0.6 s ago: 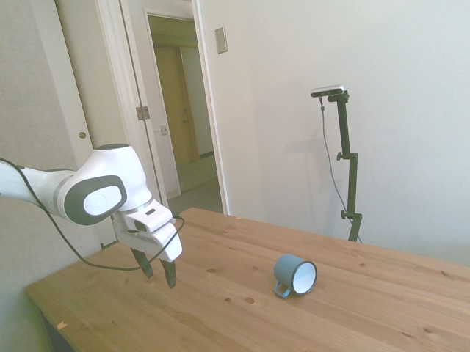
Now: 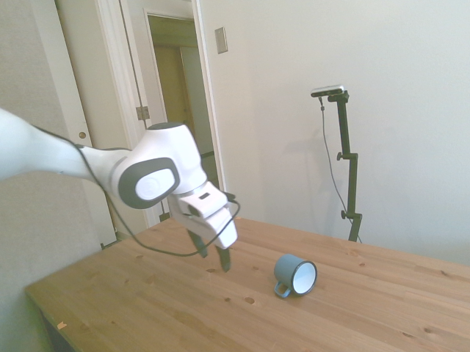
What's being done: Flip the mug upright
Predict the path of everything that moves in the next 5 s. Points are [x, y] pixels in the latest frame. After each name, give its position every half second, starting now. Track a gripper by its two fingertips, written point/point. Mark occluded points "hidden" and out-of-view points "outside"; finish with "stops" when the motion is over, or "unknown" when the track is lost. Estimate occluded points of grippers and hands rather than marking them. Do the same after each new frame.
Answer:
blue enamel mug: [295, 276] [295, 276] [295, 276] [294, 275] [293, 274] [292, 274] [292, 274] [290, 273] [291, 268] [295, 259] [298, 251]
gripper: [215, 270]/[195, 258] [274, 257]/[254, 243] [312, 266]/[289, 247] [317, 271]/[293, 251] [297, 269]/[277, 247] [297, 276]/[278, 253] [297, 272]/[278, 247] [295, 269]/[276, 245] [289, 267]/[280, 255] [285, 260]/[282, 255] [288, 241]/[288, 241]

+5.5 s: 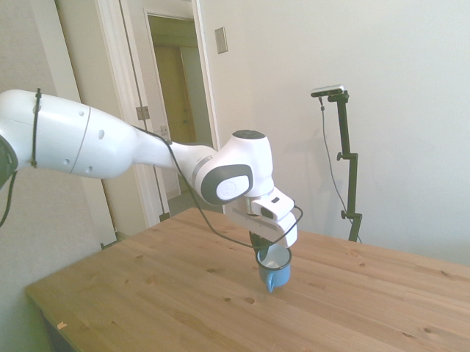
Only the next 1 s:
blue enamel mug: [274, 267] [259, 287] [258, 287]
gripper: [262, 258]/[262, 258] [249, 279]/[249, 279] [249, 277]/[249, 277]

